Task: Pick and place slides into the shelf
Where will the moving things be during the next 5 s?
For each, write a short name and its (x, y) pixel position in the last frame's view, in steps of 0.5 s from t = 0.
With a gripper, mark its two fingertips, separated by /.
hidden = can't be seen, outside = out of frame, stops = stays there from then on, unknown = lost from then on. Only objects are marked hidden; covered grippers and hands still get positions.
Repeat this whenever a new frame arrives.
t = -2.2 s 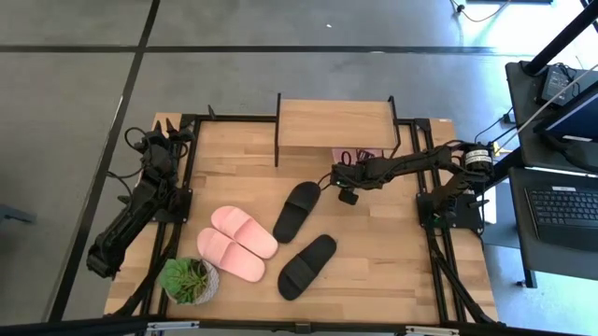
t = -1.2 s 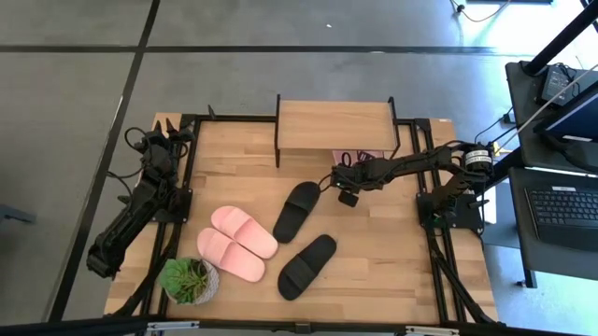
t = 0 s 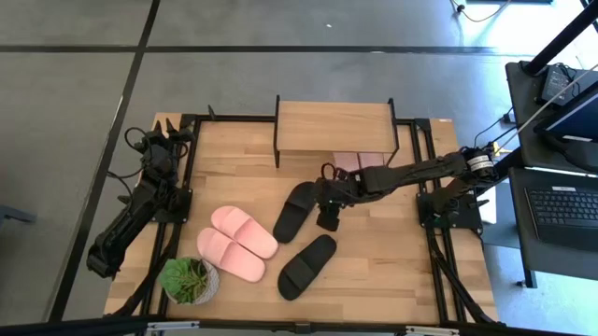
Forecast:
black slide: (307, 267) (307, 267) (307, 267) (307, 267) (307, 267) (306, 267) (299, 243) (305, 178) (349, 119) (380, 109) (371, 109)
robot's right gripper: (319, 206)/(322, 198) (309, 249)/(312, 242) (310, 259)/(313, 255) (309, 258)/(313, 254) (301, 269)/(304, 266) (300, 271)/(301, 270) (297, 266)/(297, 266) (306, 176)/(306, 176) (356, 115)/(356, 115) (381, 100)/(381, 100) (368, 96)/(369, 96)

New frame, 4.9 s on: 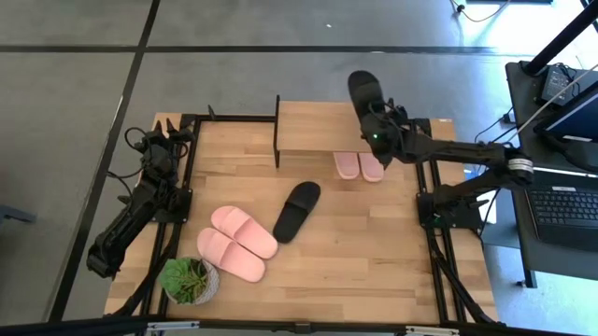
black slide: (371, 106) (373, 118) (377, 123) (378, 126) stops
robot's right gripper: (368, 96)/(368, 97) (370, 105)/(370, 106) (376, 110)/(376, 111) (377, 111)/(377, 113) (375, 107)/(376, 114) (374, 106)/(375, 113) (376, 107)/(377, 113) (375, 107)/(377, 114) (372, 107)/(374, 114) (372, 107)/(374, 114) (378, 111)/(379, 118)

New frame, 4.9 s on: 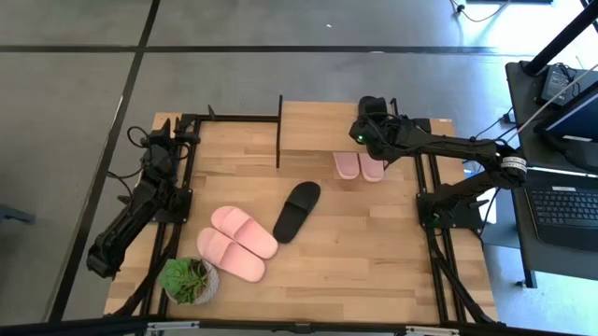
robot's right gripper: (376, 110)/(378, 117) (377, 112)/(378, 119) (380, 113)/(382, 120) (380, 112)/(382, 120) (351, 133)/(358, 135) (322, 178)/(330, 173) (303, 207)/(309, 200) (292, 214)/(296, 206) (300, 215)/(303, 207) (301, 213)/(304, 206) (303, 211)/(305, 205)

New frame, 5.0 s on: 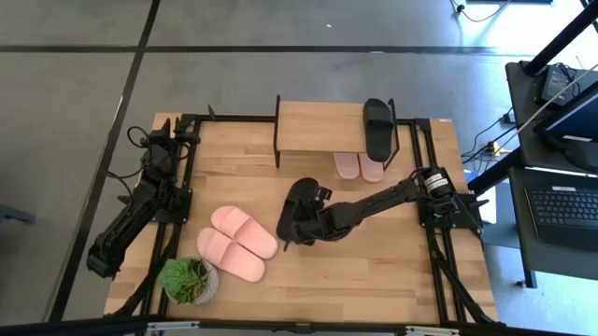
black slide: (297, 209) (297, 209) (297, 209) (300, 204) (303, 198) (320, 167) (345, 121) (349, 118) (350, 122) (349, 127) (349, 129)
robot's right gripper: (303, 211)/(305, 205) (301, 213)/(306, 202) (302, 208)/(307, 196) (305, 202)/(307, 199) (299, 209)/(299, 208) (334, 144)/(335, 143) (348, 105)/(348, 105) (356, 107)/(356, 106) (354, 107)/(354, 106) (353, 114)/(353, 113) (356, 116)/(356, 115)

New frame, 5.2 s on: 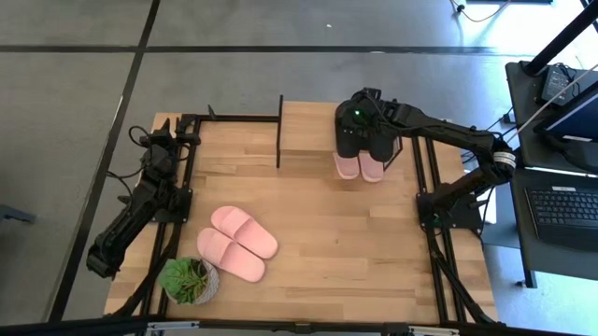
robot's left gripper: (170, 119)/(178, 118) (170, 119)/(178, 118) (170, 119)/(178, 118) (170, 119)/(178, 118) (170, 119)/(178, 118) (170, 119)/(178, 118) (170, 119)/(178, 118) (176, 119)/(183, 119) (211, 127)/(215, 131) (201, 117)/(205, 124) (256, 134)/(259, 142)
robot's right gripper: (356, 115)/(356, 114) (359, 112)/(359, 112) (360, 119)/(360, 118) (360, 120)/(361, 118) (363, 121)/(367, 110) (366, 118)/(371, 106) (343, 117)/(349, 106) (315, 156)/(319, 143) (308, 184)/(311, 171) (326, 185)/(329, 173) (334, 194)/(337, 182)

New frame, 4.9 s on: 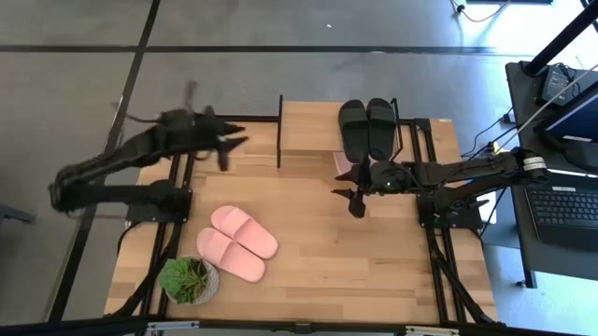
robot's left gripper: (247, 129)/(249, 137) (284, 167)/(286, 176) (294, 216)/(295, 225) (293, 209)/(297, 225) (275, 211)/(280, 227) (249, 221)/(257, 235) (245, 221)/(254, 234) (234, 215)/(244, 228) (230, 216)/(240, 229) (225, 217)/(235, 229) (229, 223)/(232, 226)
robot's right gripper: (332, 191)/(335, 179) (340, 203)/(341, 191) (344, 209)/(344, 197) (344, 209)/(344, 197) (344, 209)/(344, 197) (342, 208)/(342, 196) (342, 207)/(342, 195) (341, 205)/(341, 192) (341, 198)/(342, 185) stops

